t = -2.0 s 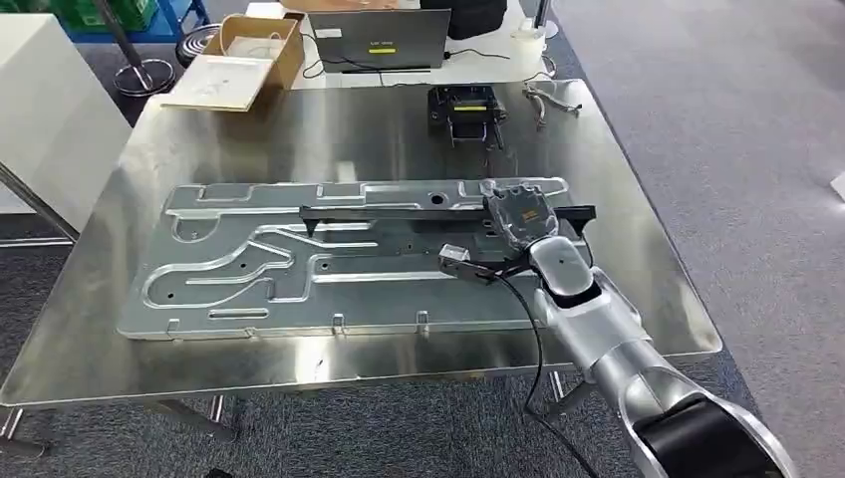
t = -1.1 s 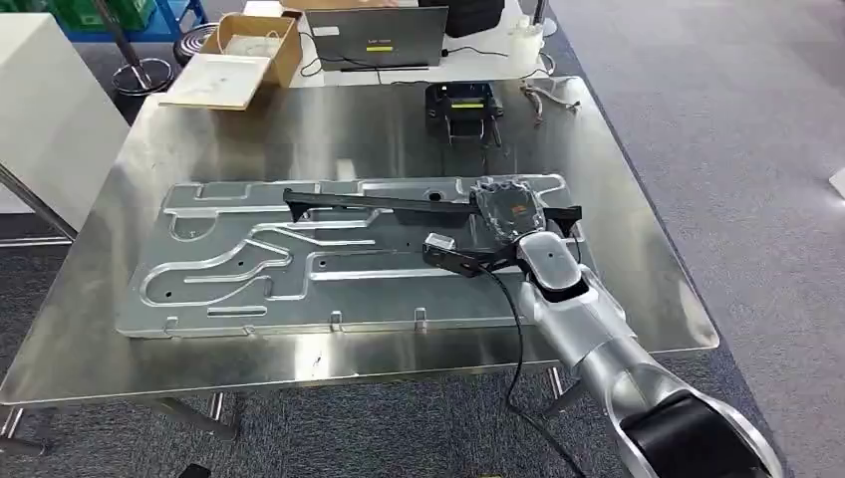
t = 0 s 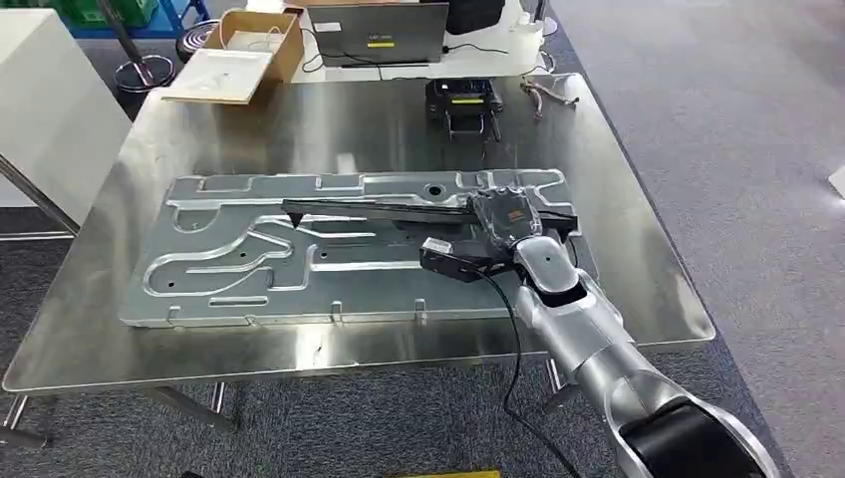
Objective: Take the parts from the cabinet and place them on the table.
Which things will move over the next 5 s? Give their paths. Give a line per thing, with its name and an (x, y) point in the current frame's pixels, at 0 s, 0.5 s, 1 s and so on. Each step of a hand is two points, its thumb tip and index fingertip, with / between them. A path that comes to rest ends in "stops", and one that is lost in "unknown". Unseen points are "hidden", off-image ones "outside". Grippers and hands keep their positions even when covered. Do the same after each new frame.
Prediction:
long black plastic panel: (430, 218) (417, 226) (403, 226) (399, 228) (399, 232) (394, 225) (409, 219) (395, 218) (406, 215) (403, 205) (397, 191)
right robot hand: (470, 232)/(475, 202) (463, 236)/(467, 181) (456, 235)/(459, 173) (447, 239)/(452, 176) (441, 248)/(450, 183) (456, 251)/(467, 200) (457, 254)/(467, 205) (455, 250)/(469, 198) (435, 241)/(452, 179) (421, 238)/(437, 168) (414, 241)/(431, 167)

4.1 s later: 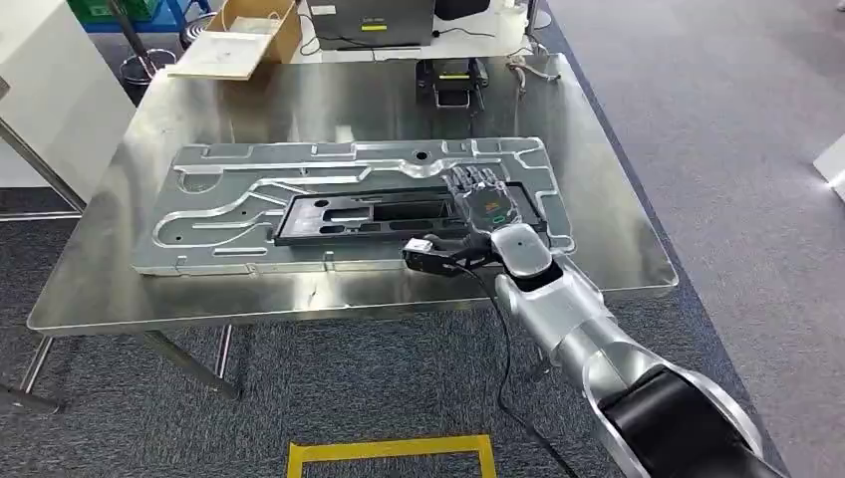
long black plastic panel: (409, 214) (402, 203) (397, 185) (395, 157) (391, 129) (385, 103) (399, 83) (430, 71) (464, 60) (508, 54) (594, 69)
right robot hand: (430, 239)/(448, 174) (418, 237)/(434, 167) (417, 245)/(436, 171) (433, 266)/(459, 194) (472, 310)/(501, 244) (545, 388)/(573, 337) outside outside outside outside outside

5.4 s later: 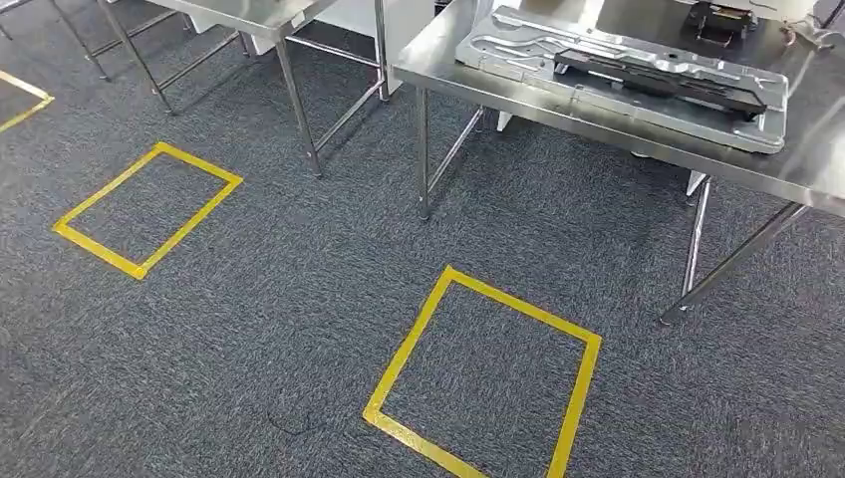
long black plastic panel: (657, 81) (744, 111) (805, 138) (836, 151) hidden hidden hidden hidden hidden hidden hidden

